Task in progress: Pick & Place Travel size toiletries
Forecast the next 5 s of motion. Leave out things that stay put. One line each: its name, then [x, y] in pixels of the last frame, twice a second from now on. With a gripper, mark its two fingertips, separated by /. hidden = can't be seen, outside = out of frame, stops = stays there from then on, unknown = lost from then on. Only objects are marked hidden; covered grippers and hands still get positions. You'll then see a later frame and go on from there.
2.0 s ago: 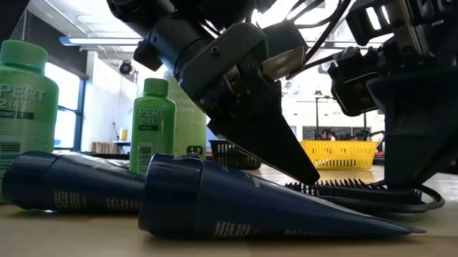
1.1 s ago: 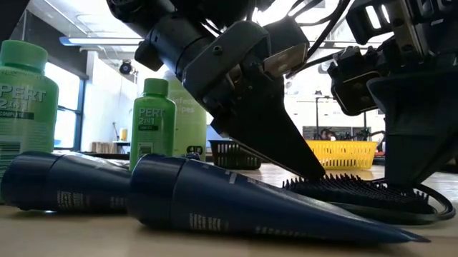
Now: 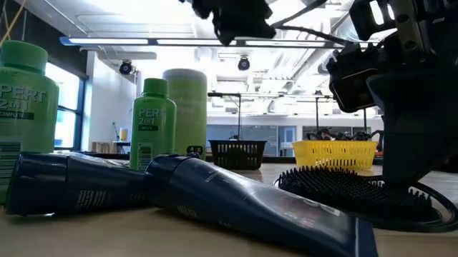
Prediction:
black oval hairbrush: [365, 198] [309, 176] [260, 67] [249, 4] [248, 4] [243, 8] [238, 11] [238, 12] [237, 12] [237, 12] [237, 8]
robot's left gripper: [261, 41]/[258, 27] [231, 22]/[226, 10] outside outside outside outside outside outside [174, 33]/[163, 21] outside [141, 0]/outside
robot's right gripper: [389, 185]/[390, 185] [343, 153]/[343, 154] [294, 61]/[294, 61] outside outside [265, 1]/[265, 1] [260, 7]/[260, 7] stops

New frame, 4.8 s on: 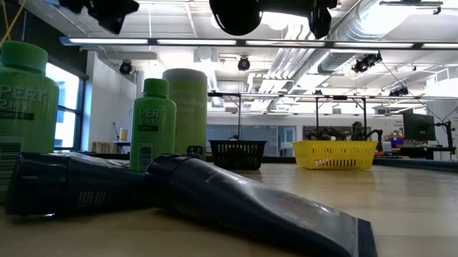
black oval hairbrush: [237, 12] [236, 1] hidden hidden hidden [209, 0] stops
robot's left gripper: [137, 7]/outside outside outside outside [158, 6]/outside [175, 7]/outside [185, 7]/outside [203, 3]/outside [203, 2]/outside stops
robot's right gripper: [259, 7]/[259, 7] outside outside outside outside outside outside outside outside outside outside

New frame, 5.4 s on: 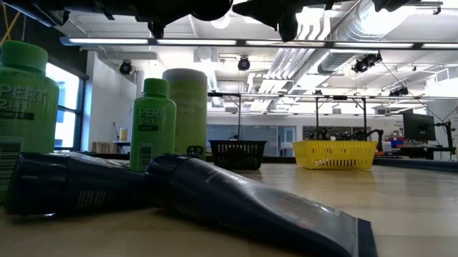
black oval hairbrush: [211, 3] [183, 0] [147, 2] [107, 0] [83, 5] hidden hidden hidden hidden hidden hidden
robot's left gripper: [203, 2]/outside outside [146, 13]/[145, 9] [112, 2]/outside [57, 21]/[55, 15] outside outside outside outside outside outside
robot's right gripper: outside/[233, 7] outside/[249, 3] outside/[248, 13] [241, 0]/[247, 20] outside/[246, 21] [235, 3]/[241, 29] outside/[242, 25] stops

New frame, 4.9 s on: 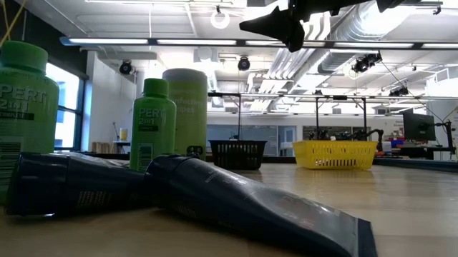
robot's left gripper: outside outside outside [49, 15]/[41, 5] [137, 3]/outside [163, 31]/[162, 27] [197, 56]/[197, 54] [200, 39]/[199, 37] [180, 47]/[177, 45] [148, 29]/[144, 26] [132, 30]/[128, 27]
robot's right gripper: outside/[240, 26] outside/[240, 26] outside/[241, 19] outside/[241, 19] outside/[244, 27] outside/[246, 22] [239, 29]/[246, 46] [237, 38]/[246, 53] [237, 39]/[246, 54] [236, 19]/[239, 45] [213, 53]/[215, 76]

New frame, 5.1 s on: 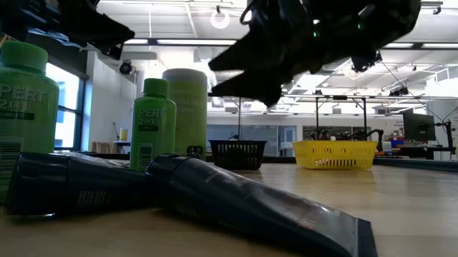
green Pert shampoo bottle: [153, 131] [153, 131] [153, 131] [153, 131] [153, 131] [153, 131] [153, 131] [153, 131] [153, 132] [153, 132] [166, 113]
robot's left gripper: [132, 33]/[128, 30] [136, 41]/[132, 38] [136, 41]/[132, 38] [135, 42]/[132, 39] stops
robot's right gripper: [210, 66]/[213, 88] [200, 93]/[200, 115] [173, 95]/[174, 122] [172, 117]/[176, 140] [172, 123]/[179, 142] [169, 117]/[178, 136] [155, 110]/[165, 133] [128, 130]/[142, 149] [131, 134]/[140, 146] [132, 136]/[137, 144] [133, 107]/[138, 117]

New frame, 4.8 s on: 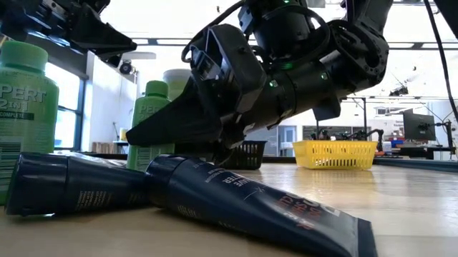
green Pert shampoo bottle: [152, 133] [187, 84] [224, 85] [248, 109] [248, 115] [244, 131] [242, 149] stops
robot's right gripper: [132, 134]/[137, 143] [161, 81]/[165, 90] [219, 74]/[224, 81] [240, 111]/[246, 115] [237, 123]/[243, 127] [234, 122]/[245, 127] [233, 119]/[247, 124] [220, 79]/[227, 87] [212, 58]/[216, 69] [205, 46]/[209, 57] [205, 48]/[209, 58]

